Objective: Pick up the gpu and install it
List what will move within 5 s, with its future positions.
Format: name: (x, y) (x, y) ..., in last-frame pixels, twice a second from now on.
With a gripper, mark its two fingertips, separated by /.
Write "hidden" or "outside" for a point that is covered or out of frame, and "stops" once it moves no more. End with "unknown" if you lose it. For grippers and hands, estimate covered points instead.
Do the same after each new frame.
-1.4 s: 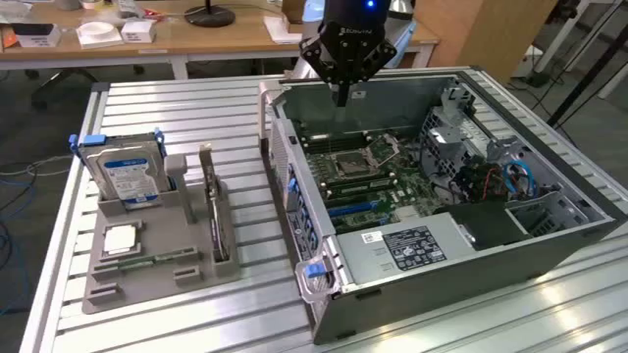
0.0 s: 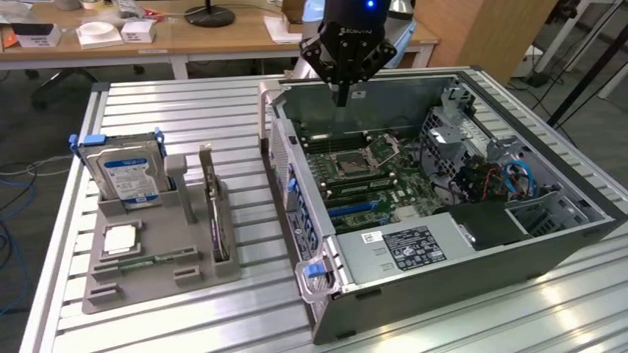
black two-finger gripper: (339, 106)/(344, 106) (337, 106)/(342, 106) (335, 107)/(340, 107) (332, 107)/(337, 107) (327, 109)/(332, 109) (323, 110)/(328, 110) (319, 111)/(323, 111) (314, 113)/(319, 113) (306, 115)/(311, 115) (298, 117)/(303, 117) (289, 119)/(294, 119)

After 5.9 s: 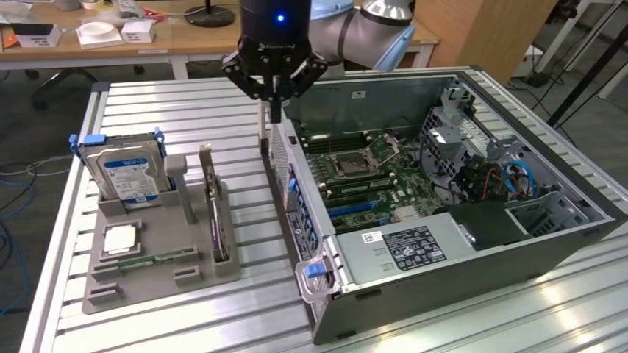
black two-finger gripper: (273, 123)/(279, 123) (266, 125)/(272, 125) (259, 128)/(265, 128) (252, 131)/(258, 131) (245, 134)/(251, 134) (236, 137)/(242, 136) (227, 140)/(232, 140) (224, 141)/(230, 141) (222, 141)/(230, 141) (218, 142)/(234, 140) (214, 142)/(238, 140)

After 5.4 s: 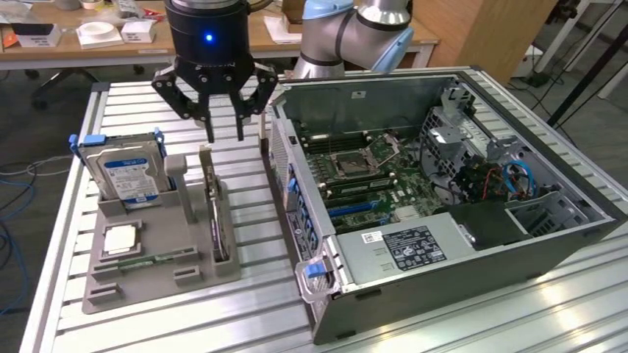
black two-finger gripper: (211, 142)/(240, 139) (204, 141)/(247, 138) (204, 143)/(247, 140) (202, 148)/(244, 144) (198, 154)/(240, 151) (196, 159)/(238, 156) (194, 165)/(235, 161) (194, 167)/(235, 163) (193, 169)/(234, 165) stops

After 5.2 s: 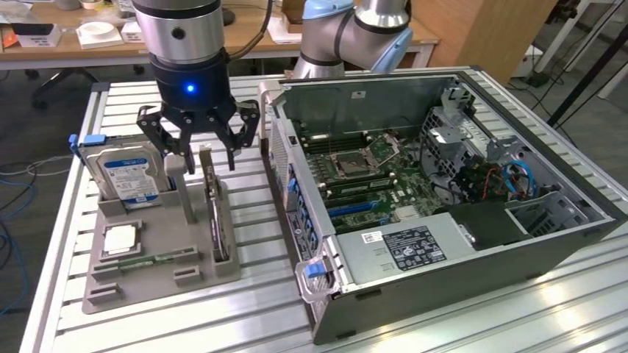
black two-finger gripper: (191, 174)/(233, 170) (191, 174)/(233, 170) (191, 175)/(233, 171) (191, 177)/(233, 174) (190, 182)/(230, 178) (189, 186)/(229, 182) (187, 191)/(228, 187) (187, 193)/(228, 189) stops

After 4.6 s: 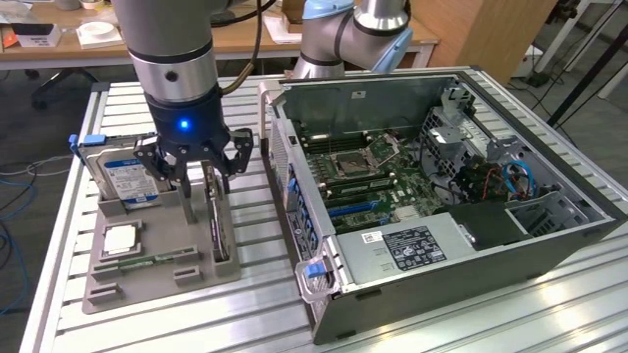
black two-finger gripper: (187, 197)/(228, 193) (187, 198)/(228, 194) (188, 199)/(228, 195) (188, 199)/(228, 196) (188, 200)/(228, 196) (189, 203)/(228, 199) (190, 206)/(229, 202) (191, 209)/(229, 204) (192, 213)/(230, 208) (193, 217)/(230, 213) (194, 222)/(231, 218)

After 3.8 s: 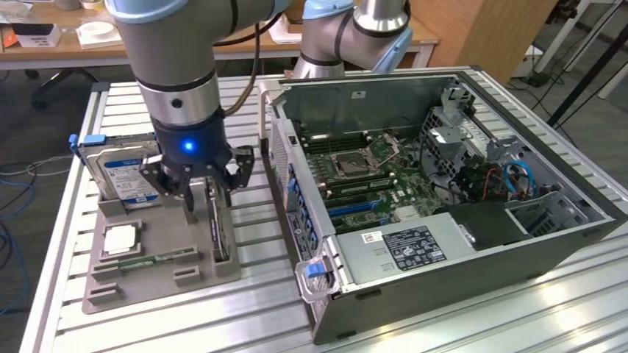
black two-finger gripper: (191, 211)/(230, 206) (192, 215)/(230, 211) (193, 220)/(231, 216) (194, 225)/(231, 221) (194, 226)/(232, 222) (195, 226)/(232, 222) (195, 227)/(232, 222) (195, 227)/(232, 223) (197, 227)/(230, 223) (200, 227)/(229, 224) (203, 227)/(227, 224)

